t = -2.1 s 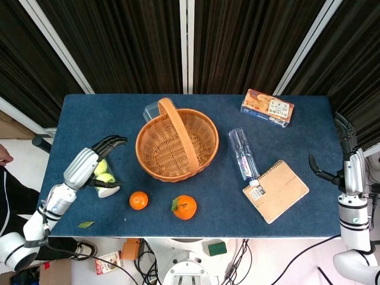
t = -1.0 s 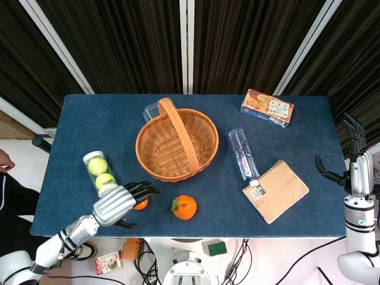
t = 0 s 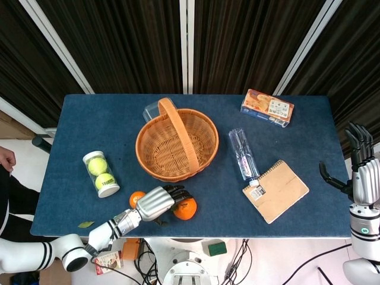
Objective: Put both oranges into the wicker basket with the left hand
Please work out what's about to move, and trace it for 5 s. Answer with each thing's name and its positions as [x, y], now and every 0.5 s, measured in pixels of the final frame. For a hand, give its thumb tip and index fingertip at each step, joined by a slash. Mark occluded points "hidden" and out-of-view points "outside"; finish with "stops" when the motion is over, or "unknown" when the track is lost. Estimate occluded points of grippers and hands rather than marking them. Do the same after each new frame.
large orange with leaf: [185, 207] [184, 208] [183, 210] [183, 213] [164, 201] [154, 173] [167, 153] [182, 145] [187, 143] [190, 147] [193, 144]
left robot hand: [166, 223]/[193, 198] [174, 223]/[196, 200] [175, 222]/[195, 203] [178, 224]/[195, 205] [156, 214]/[172, 191] [150, 187]/[160, 162] [165, 165]/[171, 141] [179, 154]/[185, 132] [184, 152]/[191, 132] [185, 156]/[195, 136] [183, 156]/[195, 130]
right robot hand: [321, 163]/[346, 129] [324, 162]/[349, 129] [327, 162]/[353, 129] [330, 161]/[356, 129] [332, 163]/[361, 131] [334, 164]/[365, 132] [337, 168]/[370, 137] [341, 170]/[374, 141] [341, 171]/[374, 141] [340, 171]/[372, 141] [338, 173]/[368, 143]
human hand: [11, 170]/[15, 164] [7, 169]/[14, 163] [6, 163]/[10, 161] [3, 174]/[9, 169] [6, 171]/[12, 166] [4, 172]/[10, 165] [4, 168]/[9, 161] [6, 168]/[12, 161] [8, 168]/[15, 162] stops

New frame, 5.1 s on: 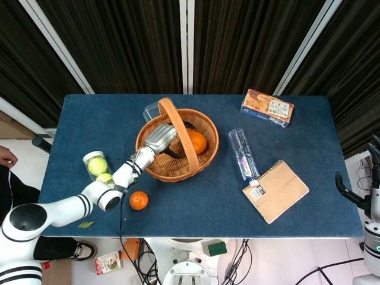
small orange: [138, 201] [138, 201] [138, 201] [138, 201] [138, 201] [135, 196] [132, 166] [157, 146] [173, 149] [173, 154] [175, 157]
left robot hand: [183, 156]/[195, 128] [128, 168]/[135, 144] [121, 208]/[129, 187] [133, 214]/[147, 191] [132, 213]/[149, 194] [130, 207]/[145, 188] [133, 179]/[142, 157] [159, 158]/[165, 138] [174, 160]/[178, 140] [169, 164]/[179, 143] [144, 168]/[155, 141]
right robot hand: [338, 173]/[368, 144] [339, 172]/[370, 142] [335, 170]/[365, 141] [340, 169]/[372, 140] [344, 169]/[377, 140] [344, 167]/[377, 139] [343, 166]/[377, 137] [341, 166]/[374, 136] [342, 164]/[375, 133] [346, 164]/[379, 134] [345, 166]/[377, 137]

